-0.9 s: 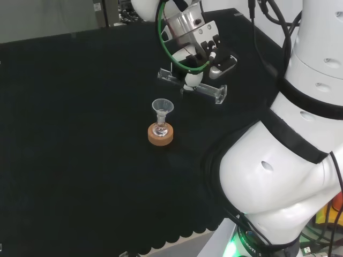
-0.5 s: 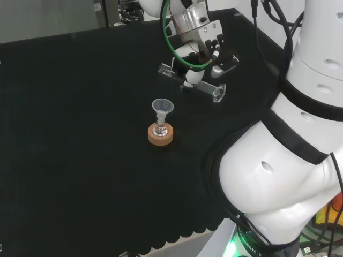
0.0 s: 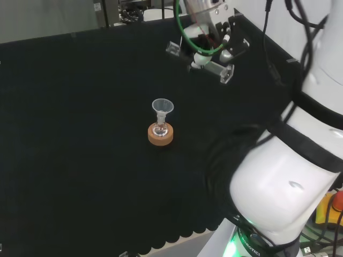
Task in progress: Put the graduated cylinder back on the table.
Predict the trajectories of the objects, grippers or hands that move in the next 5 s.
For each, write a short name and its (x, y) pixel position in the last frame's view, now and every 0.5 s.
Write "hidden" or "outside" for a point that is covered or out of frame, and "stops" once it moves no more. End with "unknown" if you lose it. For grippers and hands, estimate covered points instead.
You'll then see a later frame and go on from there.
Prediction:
clear glass graduated cylinder: (199, 62) (193, 48) (180, 73) (180, 68) (178, 67) (175, 69) (173, 72) (172, 74) (171, 75) (170, 76) (169, 77)
robot's hand: (191, 67) (184, 52) (171, 76) (170, 68) (169, 68) (166, 70) (164, 71) (163, 72) (162, 73) (162, 74) (160, 77)

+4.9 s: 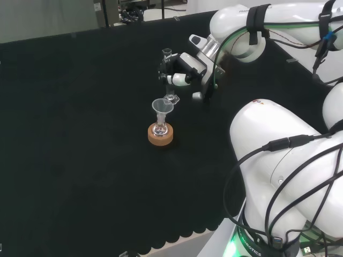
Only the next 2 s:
robot's hand: (161, 76) (160, 79) (160, 77) (160, 67) (170, 54)

